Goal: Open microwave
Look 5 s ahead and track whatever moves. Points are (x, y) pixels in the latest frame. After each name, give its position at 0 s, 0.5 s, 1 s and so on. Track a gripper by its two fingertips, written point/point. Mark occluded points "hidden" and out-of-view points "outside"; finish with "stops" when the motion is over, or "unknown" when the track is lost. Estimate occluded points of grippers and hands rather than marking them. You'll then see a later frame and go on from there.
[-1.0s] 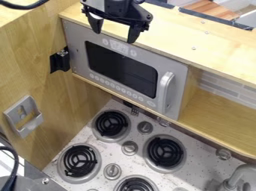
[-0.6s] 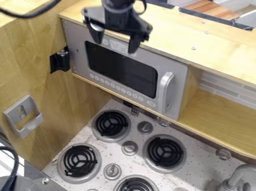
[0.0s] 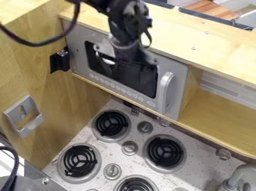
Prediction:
gray microwave door: (123, 70) (123, 70) (123, 70) (123, 70) (123, 70) (120, 74) (116, 78) (113, 82) stops
black robot gripper: (110, 73)/(143, 83) (130, 82)/(158, 89) (142, 85)/(168, 95) (149, 85)/(174, 96) (157, 87)/(170, 93) (147, 95)/(159, 101) (137, 102)/(149, 108) (126, 108)/(140, 115) (111, 106)/(139, 117) (110, 93)/(140, 104) (132, 61)/(164, 73)

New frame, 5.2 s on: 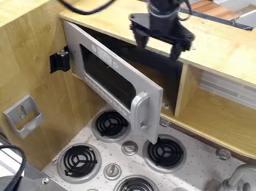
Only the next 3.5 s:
gray microwave door: (113, 82) (111, 83) (101, 90) (83, 97) (60, 105) (56, 106) (53, 107) (60, 105)
black robot gripper: (141, 49)/(173, 60) (144, 69)/(173, 80) (124, 85)/(153, 96) (96, 94)/(126, 103) (63, 98)/(94, 106) (56, 98)/(87, 103) (53, 97)/(83, 101) (56, 75)/(89, 82)

